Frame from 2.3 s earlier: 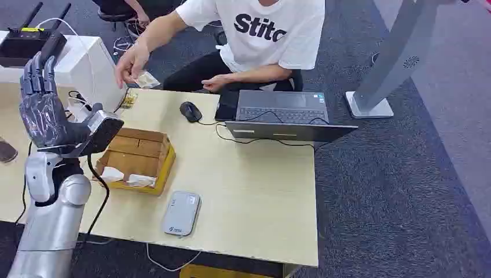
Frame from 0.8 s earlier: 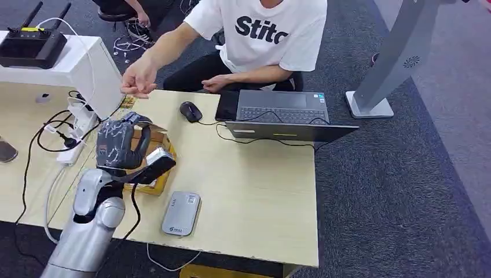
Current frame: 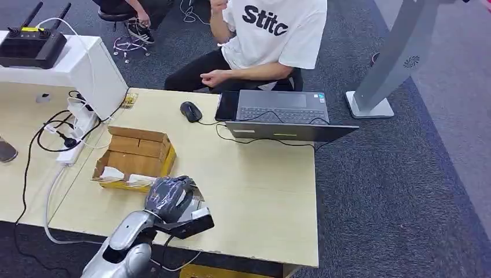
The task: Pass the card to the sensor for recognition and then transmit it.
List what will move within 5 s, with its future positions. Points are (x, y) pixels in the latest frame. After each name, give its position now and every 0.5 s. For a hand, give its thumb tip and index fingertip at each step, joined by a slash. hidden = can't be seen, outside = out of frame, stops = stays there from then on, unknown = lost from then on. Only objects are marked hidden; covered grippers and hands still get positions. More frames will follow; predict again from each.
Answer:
white ID card: (192, 191) (184, 194) (179, 192) (179, 192) (179, 192) (164, 172) (140, 139) (138, 127) (149, 111) (164, 108) (165, 110)
robot hand: (191, 192)/(190, 182) (182, 193)/(183, 185) (176, 191)/(179, 183) (177, 191)/(179, 183) (178, 191)/(180, 183) (162, 172)/(164, 164) (137, 141)/(139, 133) (137, 139)/(137, 121) (142, 152)/(139, 114) (134, 184)/(130, 137) (114, 200)/(115, 151)
human hand on the left: (225, 2)/(226, 7) outside (219, 12)/(221, 18) (197, 60)/(195, 67) (182, 98)/(177, 106) (167, 106)/(156, 115) (140, 118)/(120, 125) (137, 121)/(125, 123) (147, 106)/(138, 109) (162, 102)/(156, 104) (160, 98)/(155, 97)

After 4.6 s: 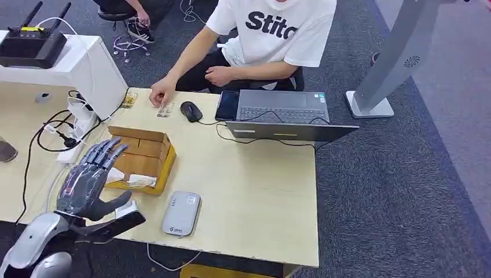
small yellowish card: (140, 182) (140, 182) (140, 182) (140, 182) (140, 183) (136, 186) (134, 189) (132, 189) (109, 148) (87, 101) (98, 82)
robot hand: (130, 194)/(127, 145) (110, 201)/(112, 153) (114, 194)/(110, 151) (128, 198)/(124, 156) (130, 199)/(127, 161) (129, 196)/(130, 169) (128, 196)/(130, 182) (128, 192)/(130, 185) (102, 152)/(104, 144) (77, 107)/(79, 97) (85, 100)/(79, 81)
human hand on the left: (163, 104)/(157, 106) (160, 96)/(155, 94) (160, 97)/(155, 94) (160, 97)/(155, 94) (160, 103)/(154, 101) (165, 134)/(147, 134) (164, 143)/(143, 142) (163, 144)/(143, 143) (125, 122)/(116, 127) (86, 96)/(89, 106) (93, 78)/(96, 85)

